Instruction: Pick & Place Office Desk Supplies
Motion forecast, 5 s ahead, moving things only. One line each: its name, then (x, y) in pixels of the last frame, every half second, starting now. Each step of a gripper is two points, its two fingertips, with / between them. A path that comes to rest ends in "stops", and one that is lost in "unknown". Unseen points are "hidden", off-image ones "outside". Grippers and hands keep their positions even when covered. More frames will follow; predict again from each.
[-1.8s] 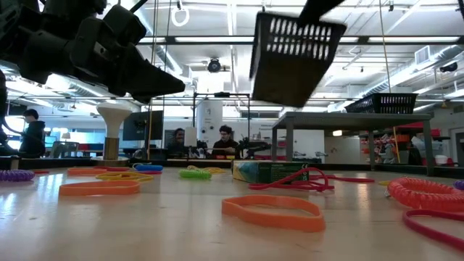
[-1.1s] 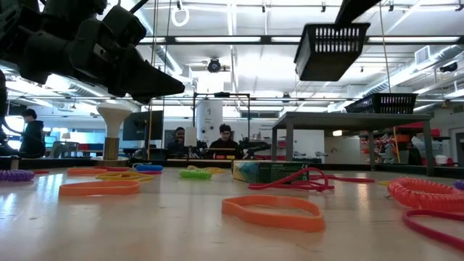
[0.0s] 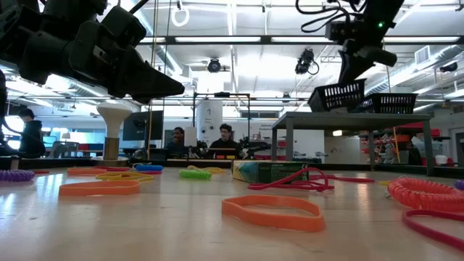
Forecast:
robot's right gripper: (341, 88)/(340, 87) (343, 90)/(341, 88) (343, 89)/(342, 86) (335, 85)/(336, 85) (351, 104)/(351, 104) (349, 97)/(350, 97) (336, 73)/(336, 73) (353, 53)/(353, 53) outside outside outside

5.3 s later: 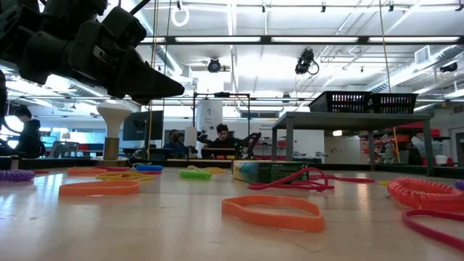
black slotted plastic basket: hidden hidden (411, 147) (393, 162) (388, 160) (393, 161) (394, 162) (394, 162) (384, 120) (305, 67) (285, 76)
robot's right gripper: outside outside (416, 137)/(417, 138) (397, 149)/(404, 154) (395, 98)/(393, 104) (408, 97)/(402, 98) (427, 122)/(402, 117) (424, 151)/(408, 145) (421, 121)/(418, 119) (316, 44)/(315, 44) (290, 72)/(289, 72)

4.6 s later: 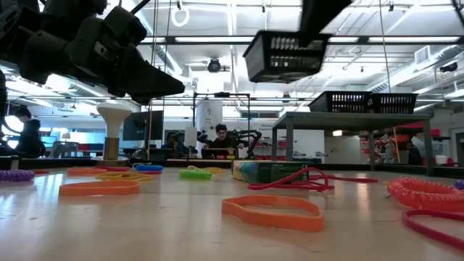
black slotted plastic basket: (286, 57) (285, 81) (290, 98) (293, 97) (297, 99) (297, 103) stops
robot's right gripper: (301, 47)/(300, 47) (292, 73)/(291, 73) (300, 87)/(299, 87) (302, 89)/(302, 89) (303, 91)/(302, 91) (304, 91)/(303, 91) (304, 91)/(303, 90) (306, 91)/(304, 90) (311, 89)/(309, 87) (315, 63)/(314, 62) (312, 66)/(312, 66)

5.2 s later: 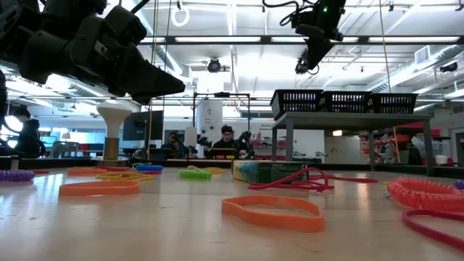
robot's left gripper: (184, 87)/(182, 84) (184, 87)/(182, 84) (184, 87)/(182, 84) (184, 87)/(182, 84) (184, 87)/(182, 84) (185, 81)/(184, 78) stops
robot's right gripper: (310, 70)/(311, 69) (305, 88)/(305, 88) (312, 96)/(312, 96) (315, 86)/(315, 86) (308, 62)/(308, 62) (347, 75)/(346, 75) (408, 123)/(391, 122) (416, 166)/(379, 157) (418, 186)/(393, 180) (409, 183)/(379, 175) (393, 189)/(375, 184)

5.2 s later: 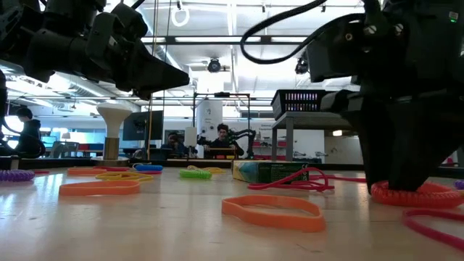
red spiral hair tie: (418, 194) (396, 125) (352, 46) (359, 76) (377, 88) hidden hidden hidden hidden hidden hidden
robot's left gripper: (188, 80)/(187, 77) (188, 80)/(187, 77) (188, 80)/(187, 77) (188, 80)/(187, 77) (188, 80)/(187, 77) (188, 80)/(187, 77) (192, 78)/(191, 75) (194, 34)/(194, 33) (150, 88)/(149, 86) (134, 158)/(131, 161) (135, 177)/(128, 180)
robot's right gripper: (403, 214)/(380, 204) (373, 120)/(371, 120) (348, 48)/(348, 48) (361, 75)/(362, 74) (382, 92)/(384, 91) (383, 96)/(391, 89) (365, 67)/(366, 67) (329, 32)/(329, 32) (338, 51)/(338, 51) (334, 75)/(334, 76) (334, 79)/(334, 79)

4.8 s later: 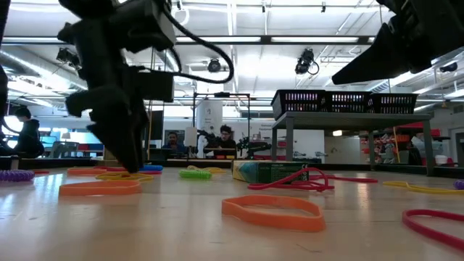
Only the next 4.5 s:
yellow rubber band: (125, 177) (118, 178) (163, 118) (206, 87) (229, 96) (230, 97) (235, 92) (252, 74) (271, 66) (282, 69)
robot's left gripper: (139, 170)/(133, 173) (122, 176)/(121, 176) (179, 90)/(179, 90) (206, 71)/(206, 71) (233, 78)/(233, 78) (233, 75)/(233, 75) (233, 72)/(232, 67) (190, 77)/(189, 71) (186, 97)/(188, 94) (188, 99)/(189, 96)
robot's right gripper: (334, 79)/(334, 79) (334, 79)/(334, 80) (334, 79)/(334, 80) (306, 94)/(306, 94) (259, 89)/(263, 98) (217, 100)/(226, 109) (226, 104)/(227, 104) (232, 99)/(232, 99) (269, 50)/(270, 50) (291, 92)/(291, 92)

